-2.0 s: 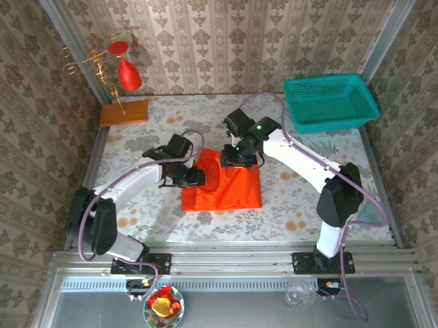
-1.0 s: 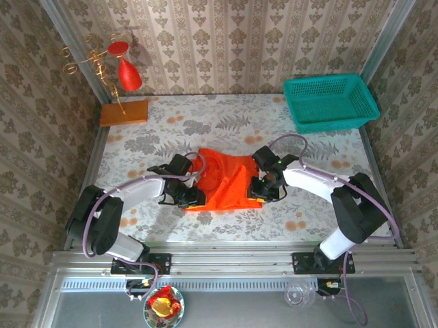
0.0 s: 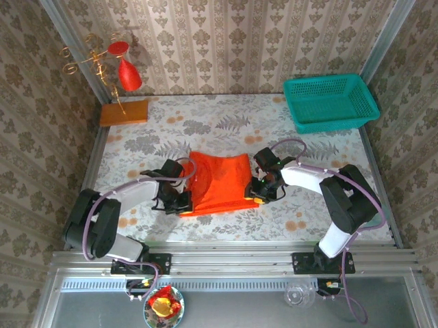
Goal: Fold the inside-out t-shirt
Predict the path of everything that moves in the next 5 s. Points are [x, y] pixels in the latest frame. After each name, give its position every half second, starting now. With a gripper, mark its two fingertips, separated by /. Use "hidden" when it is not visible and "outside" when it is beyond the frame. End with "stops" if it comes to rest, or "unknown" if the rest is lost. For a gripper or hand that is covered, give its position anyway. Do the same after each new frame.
robot's left gripper: [189, 211]/[190, 211] [175, 199]/[182, 197] [183, 162]/[191, 158] [188, 162]/[195, 159] [193, 161]/[199, 158] [194, 154]/[194, 154] [187, 171]/[188, 171] [181, 167]/[188, 166] [183, 168]/[192, 167] [187, 187]/[192, 188] [183, 191]/[184, 191]
robot's right gripper: [248, 198]/[256, 201] [253, 194]/[262, 196] [252, 160]/[260, 162] [248, 161]/[254, 162] [250, 161]/[253, 162] [252, 162]/[252, 162] [251, 161]/[251, 161] [244, 159]/[250, 160] [242, 175]/[247, 176] [243, 179]/[247, 180] [244, 178]/[249, 179]

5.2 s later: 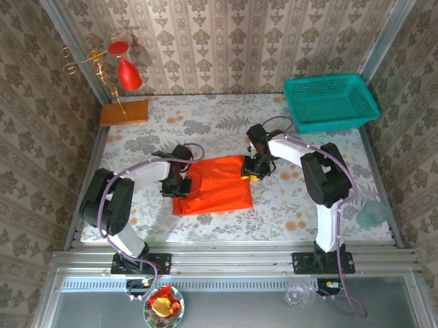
orange t-shirt: [213, 186] [206, 185] [208, 186] [217, 192] [221, 197] stops
robot's left gripper: [181, 197]/[181, 197] [167, 181]/[174, 181] [181, 199]/[185, 198] [188, 191]/[190, 191] [196, 178]/[200, 178] [205, 173]/[205, 173] [200, 208]/[201, 208] [195, 206]/[196, 206] stops
robot's right gripper: [244, 178]/[251, 179] [240, 165]/[247, 167] [224, 164]/[229, 165] [246, 190]/[251, 191] [237, 222]/[242, 223] [246, 172]/[253, 174] [243, 167]/[251, 169] [241, 168]/[242, 168] [239, 166]/[239, 166] [237, 164]/[242, 165] [237, 161]/[245, 163]

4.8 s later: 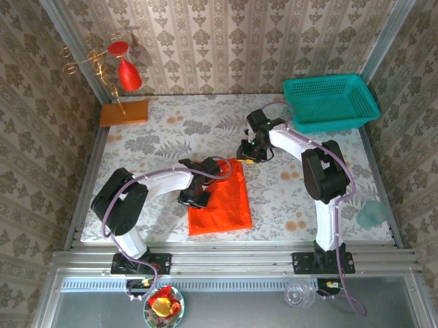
robot's left gripper: [195, 206]/[196, 206] [195, 206]/[196, 206] [195, 206]/[195, 206] [188, 184]/[195, 185] [183, 166]/[193, 166] [190, 170]/[195, 170] [197, 166]/[197, 166] [189, 164]/[197, 164] [189, 168]/[197, 169] [192, 168]/[200, 170] [201, 168]/[205, 170]
robot's right gripper: [239, 160]/[246, 162] [235, 165]/[243, 165] [236, 165]/[242, 165] [239, 165]/[240, 165] [243, 166]/[244, 166] [244, 167]/[245, 167] [245, 167]/[245, 167] [245, 168]/[246, 168] [244, 161]/[245, 161] stops

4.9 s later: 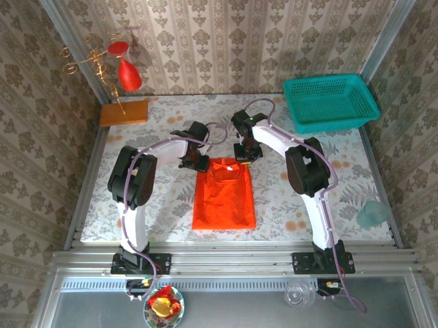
orange t-shirt: [224, 195] [221, 184] [220, 153] [225, 142] [230, 173] [231, 181] [232, 187] [234, 187] [237, 185] [239, 183] [239, 182]
robot's left gripper: [199, 168]/[204, 170] [200, 168]/[201, 168] [194, 140]/[194, 140] [193, 107]/[194, 107] [199, 180]/[199, 180] [204, 170]/[204, 170] [211, 171]/[211, 171] [206, 171]/[210, 171] [198, 162]/[203, 162] [219, 179]/[220, 180] [226, 176]/[227, 176]
robot's right gripper: [244, 163]/[245, 163] [248, 163]/[248, 163] [252, 135]/[253, 135] [259, 100]/[260, 100] [253, 172]/[253, 172] [257, 178]/[258, 178] [262, 182]/[263, 182] [266, 184]/[266, 184] [261, 170]/[263, 171] [270, 168]/[277, 169] [251, 175]/[255, 176]

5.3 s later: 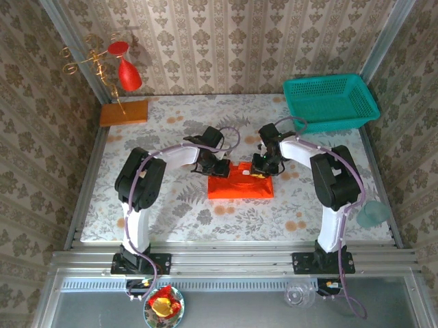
orange t-shirt: [240, 181] [240, 181] [240, 182] [240, 180] [243, 180] [233, 178] [222, 175] [212, 173] [164, 162] [145, 145] [133, 142]
robot's left gripper: [226, 176]/[227, 176] [232, 183]/[233, 183] [227, 194]/[227, 195] [207, 186]/[207, 186] [205, 177]/[214, 176] [213, 182]/[221, 181] [219, 181]/[220, 181] [187, 171]/[187, 171] [140, 160]/[141, 160] [123, 139]/[123, 139] [112, 141]/[113, 141]
robot's right gripper: [253, 175]/[256, 176] [243, 184]/[247, 185] [248, 194]/[251, 195] [251, 192]/[253, 193] [254, 188]/[257, 189] [263, 178]/[271, 179] [274, 175]/[283, 177] [280, 173]/[289, 175] stops

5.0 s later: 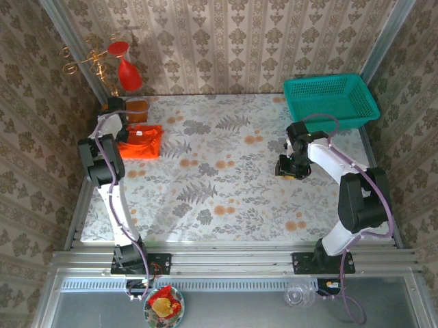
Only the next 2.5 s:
robot's left gripper: [112, 141]/[112, 141] [106, 140]/[114, 142] [93, 125]/[119, 128] [119, 166]/[144, 164] [132, 154]/[155, 154] [136, 155]/[159, 156]
robot's right gripper: [279, 175]/[288, 177] [279, 171]/[293, 173] [295, 154]/[321, 158] [301, 152]/[325, 154] [294, 156]/[318, 158] [295, 152]/[318, 153]

